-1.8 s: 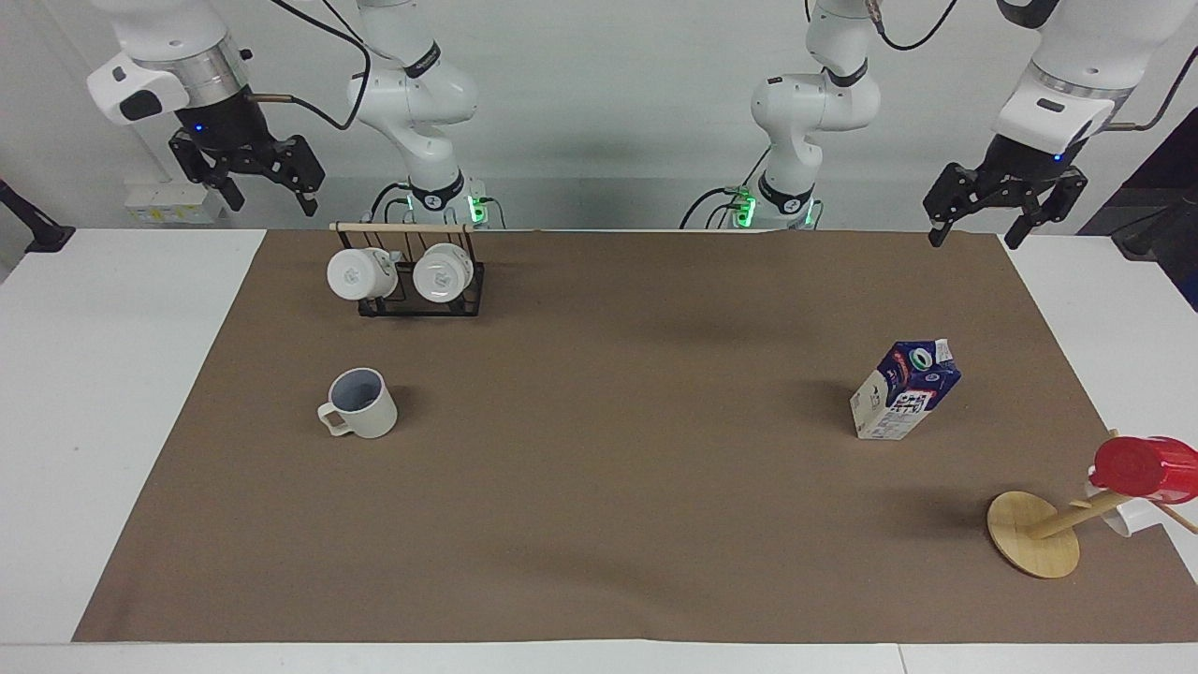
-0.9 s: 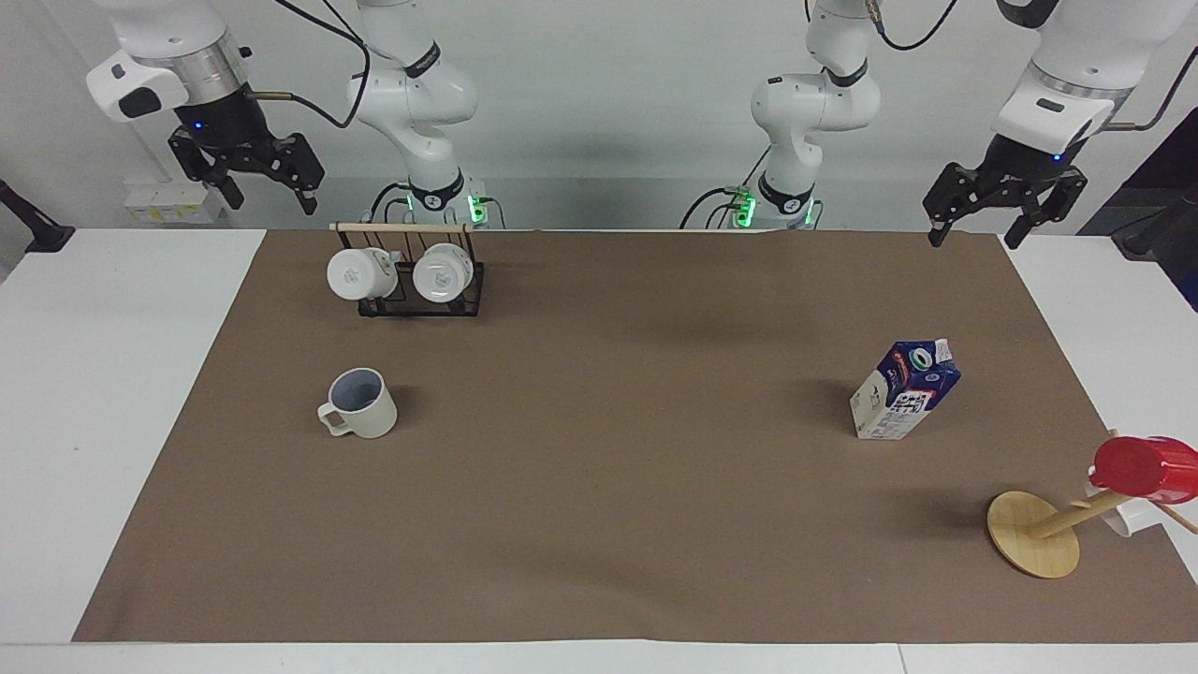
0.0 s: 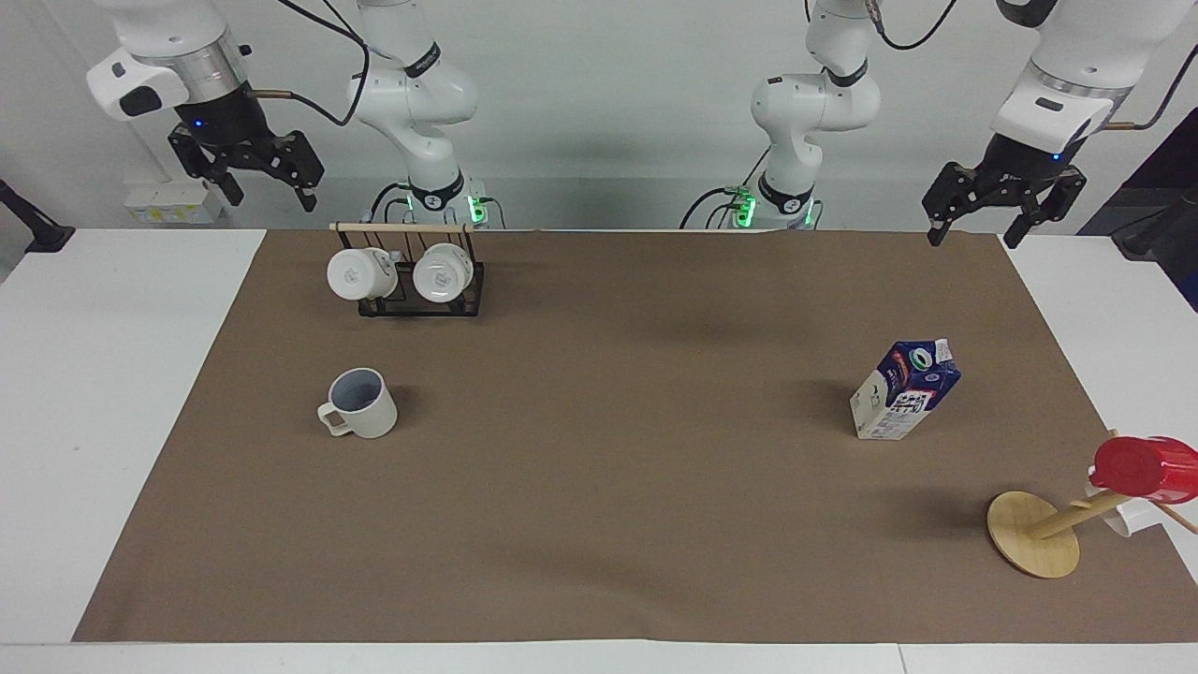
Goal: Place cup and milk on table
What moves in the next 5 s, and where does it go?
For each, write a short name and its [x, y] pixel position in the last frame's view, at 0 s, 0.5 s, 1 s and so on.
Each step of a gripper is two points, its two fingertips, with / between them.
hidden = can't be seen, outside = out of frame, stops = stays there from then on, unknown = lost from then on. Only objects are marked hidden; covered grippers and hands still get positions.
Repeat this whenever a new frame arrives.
white mug: [359, 403] [359, 403] [359, 403] [359, 403] [359, 403] [359, 403] [359, 403] [358, 402] [360, 401] [379, 377] [477, 359]
robot's right gripper: [240, 201]/[308, 207] [237, 195]/[305, 201] [249, 223]/[316, 228] [321, 302]/[383, 304] [351, 362]/[408, 363] [358, 386]/[413, 385] [363, 391]/[404, 389] [381, 393]/[385, 392] [390, 386]/[392, 386] [424, 353]/[427, 353] [521, 341]/[524, 341]

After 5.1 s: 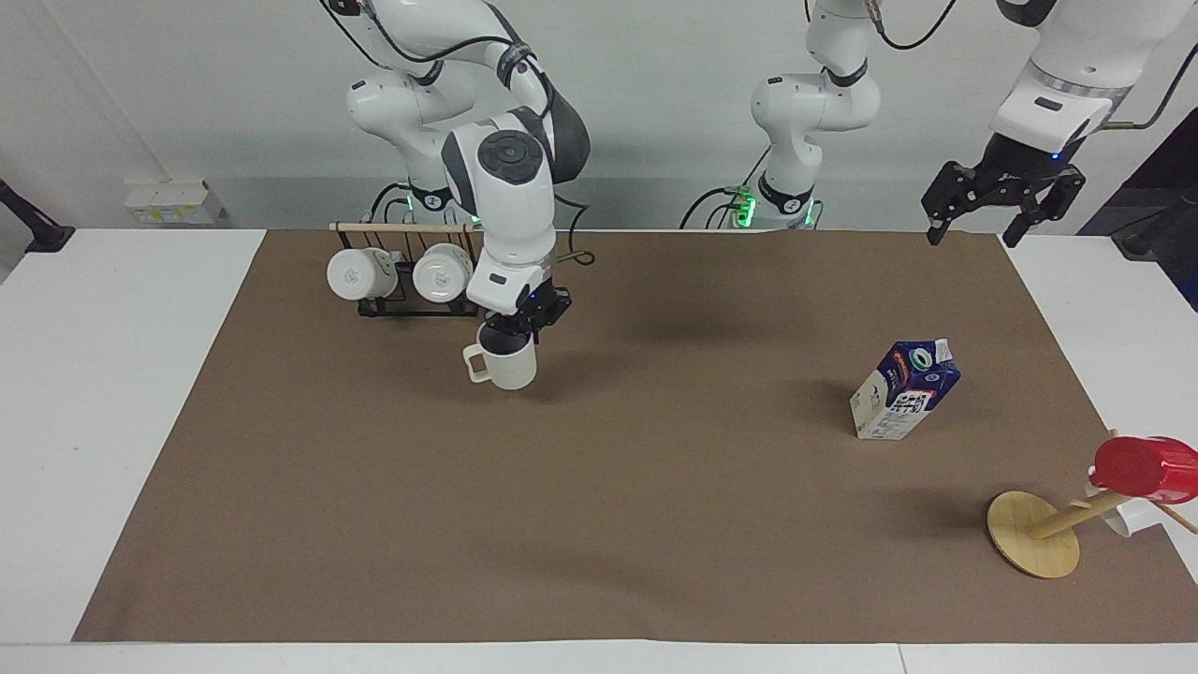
white mug: [504, 356] [545, 369] [571, 385] [580, 396] stops
robot's left gripper: [938, 240]/[1009, 241] [938, 240]/[1009, 241] [938, 240]/[1009, 241] [938, 240]/[1009, 241] [938, 240]/[1009, 241] [938, 240]/[1009, 241] [941, 241]/[1012, 243] [937, 277]/[1007, 278] [919, 326]/[984, 326] [902, 342]/[963, 344] [899, 349]/[960, 352]
robot's right gripper: [534, 342]/[536, 341] [584, 360]/[587, 359] [596, 378]/[599, 377] [605, 381]/[607, 380] [597, 385]/[612, 380] [572, 372]/[621, 359] [497, 332]/[558, 324] [391, 302]/[454, 304] [305, 277]/[368, 285] [266, 226]/[332, 236] [217, 211]/[281, 223]

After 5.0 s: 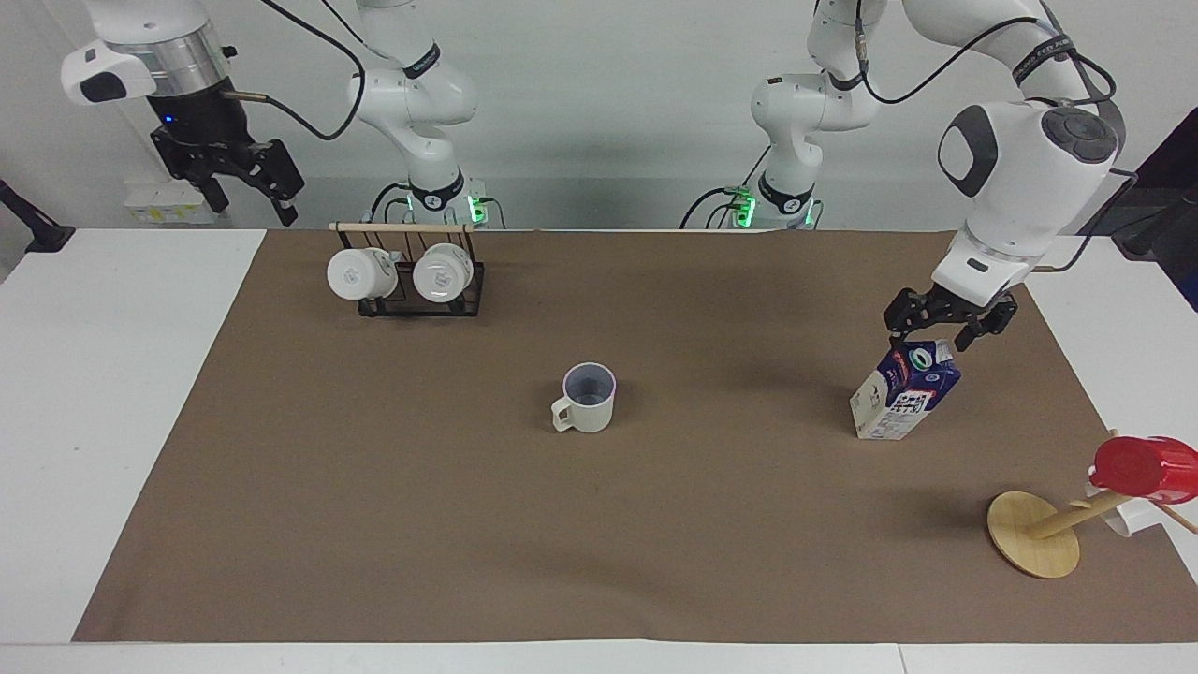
blue and white milk carton: [904, 389] [904, 389] [904, 389] [904, 389] [896, 388] [780, 371] [708, 362] [672, 388] stops
robot's left gripper: [898, 349]/[959, 351] [901, 359]/[962, 363] [901, 368]/[944, 371] [909, 369]/[942, 371] [880, 357]/[913, 359] [762, 340]/[793, 342] [692, 338]/[723, 338] [660, 367]/[690, 366] [648, 369]/[692, 368] [642, 372]/[700, 369] [698, 331]/[761, 328]
robot's right gripper: [215, 209]/[279, 222] [230, 220]/[294, 231] [236, 220]/[301, 231] [242, 218]/[306, 228] stops

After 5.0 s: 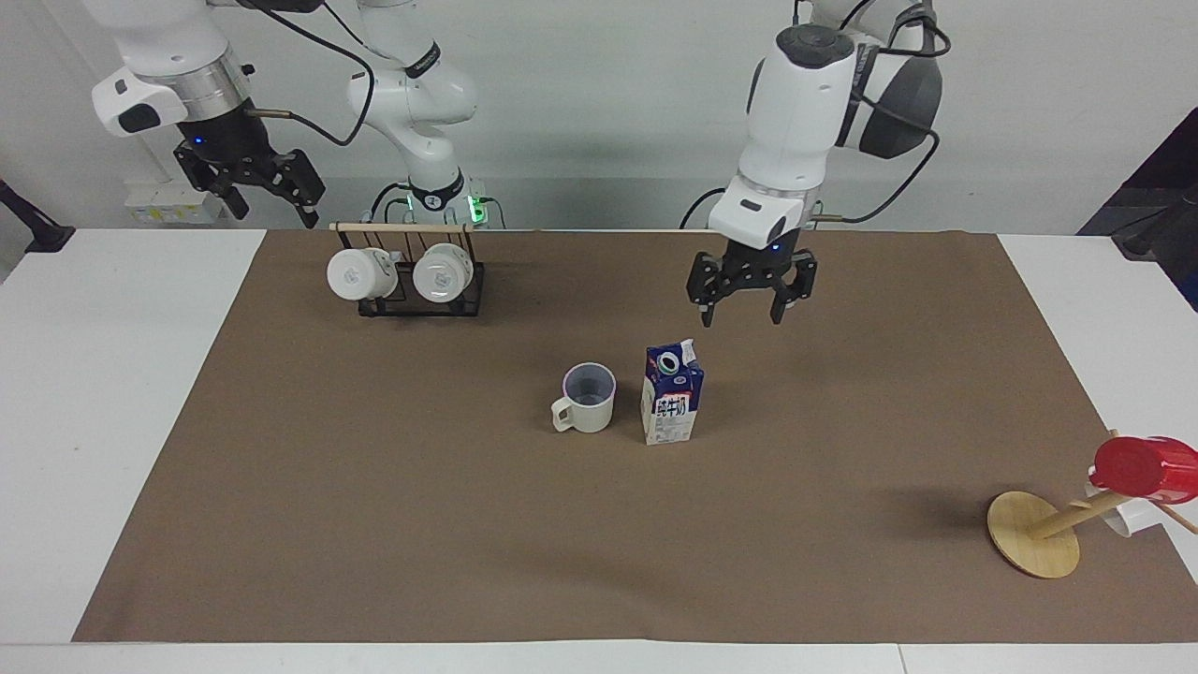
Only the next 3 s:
robot's left gripper: [707, 325]/[771, 322] [839, 297]/[907, 296] [944, 261]/[1015, 265] [968, 251]/[1040, 256] [971, 249]/[1043, 254] [964, 244]/[1034, 250] [963, 243]/[1033, 249]

